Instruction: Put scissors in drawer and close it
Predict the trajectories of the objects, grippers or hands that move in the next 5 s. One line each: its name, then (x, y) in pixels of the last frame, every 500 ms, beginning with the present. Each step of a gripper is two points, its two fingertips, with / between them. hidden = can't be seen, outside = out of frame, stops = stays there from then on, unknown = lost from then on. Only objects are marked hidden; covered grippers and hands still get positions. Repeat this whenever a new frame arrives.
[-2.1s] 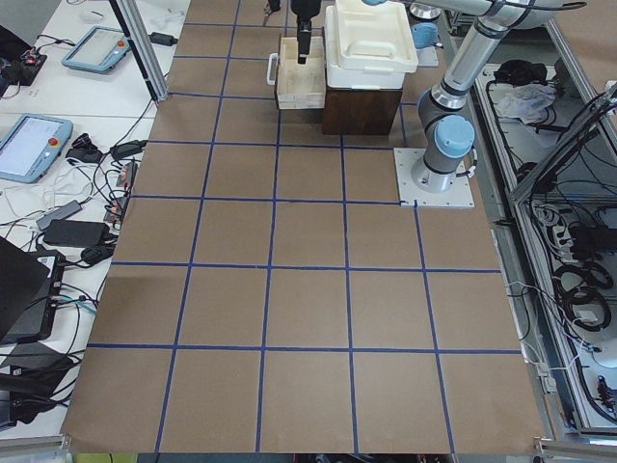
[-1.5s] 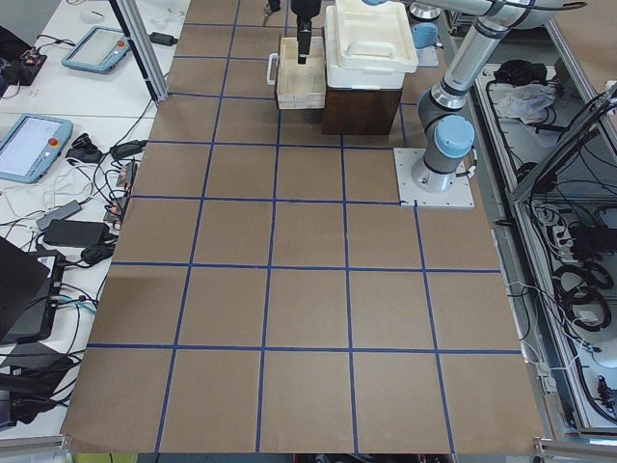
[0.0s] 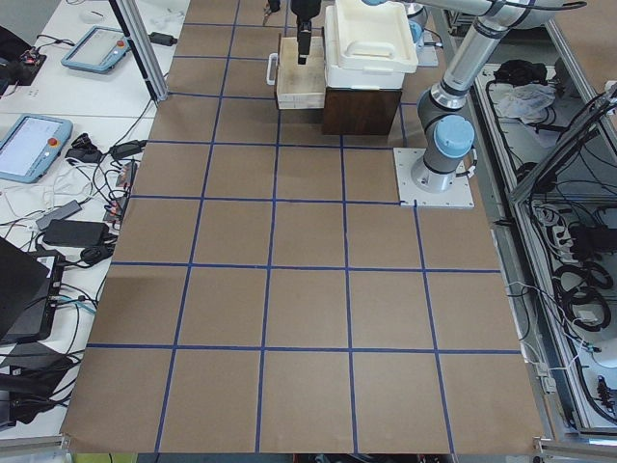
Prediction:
robot's right gripper: outside outside outside (275, 3)/outside (274, 8)/(257, 4) (274, 11)/(259, 8) (275, 14)/(260, 11) (272, 14)/(264, 12) (271, 14)/(265, 12) outside outside

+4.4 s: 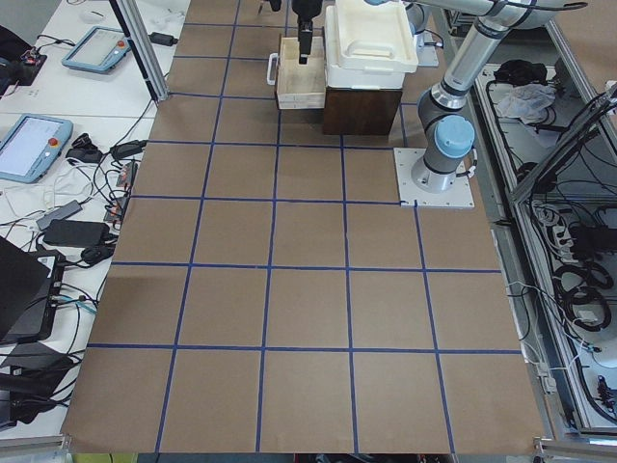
orange-handled scissors: (261, 4) (263, 5) (264, 6) (265, 8) (274, 28) (283, 48) (286, 52) (289, 55) (293, 59) (294, 61) (296, 64)
robot's right gripper: (268, 1)/outside outside outside (275, 7)/(268, 4) (286, 31)/(279, 28) (294, 48)/(286, 46) (298, 55)/(289, 55) (297, 55)/(288, 55) (299, 58)/(291, 57) (300, 60)/(292, 60) (302, 62)/(293, 62)

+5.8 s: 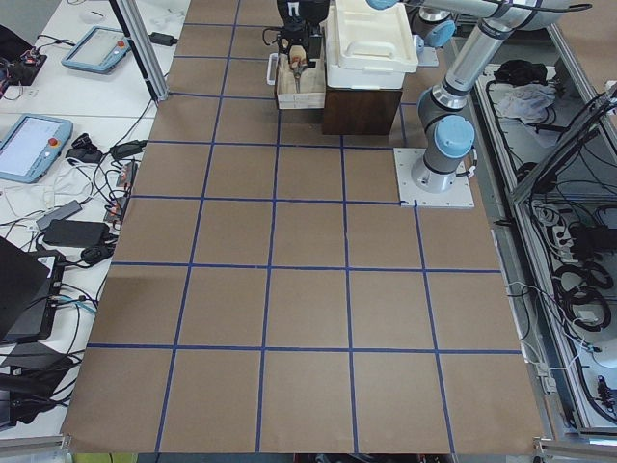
robot's left gripper: (311, 68)/(307, 48) (307, 74)/(302, 53) (288, 69)/(283, 49) (264, 64)/(262, 45) (245, 69)/(245, 51) (238, 79)/(239, 63) (237, 87)/(241, 72) (254, 98)/(254, 83) (264, 99)/(263, 84) (273, 95)/(272, 80) (279, 88)/(278, 73)
robot's right gripper: (307, 64)/(292, 64) (301, 55)/(282, 54) (285, 15)/(267, 9) outside outside outside outside stops

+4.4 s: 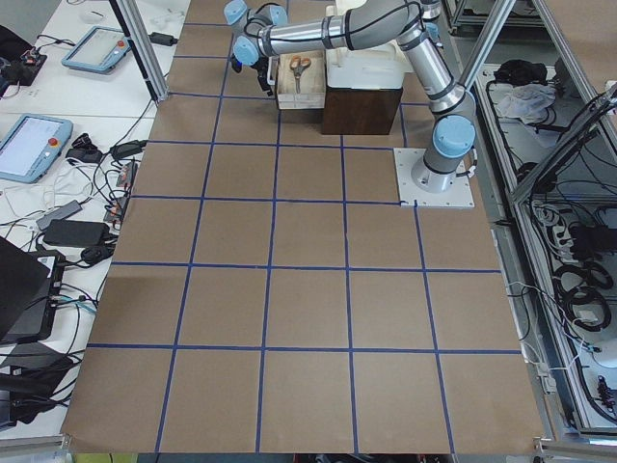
wooden drawer with white handle: (301, 73) (311, 73) (322, 73) (335, 73) (346, 73) stops
robot's left gripper: (271, 95)/(270, 81) (278, 89)/(277, 75) (290, 80)/(289, 66) (302, 74)/(301, 61) (312, 76)/(310, 62) (308, 77)/(306, 63) (290, 70)/(289, 55) (288, 46)/(287, 29) (306, 47)/(305, 29) (296, 51)/(296, 32) (289, 57)/(290, 38)

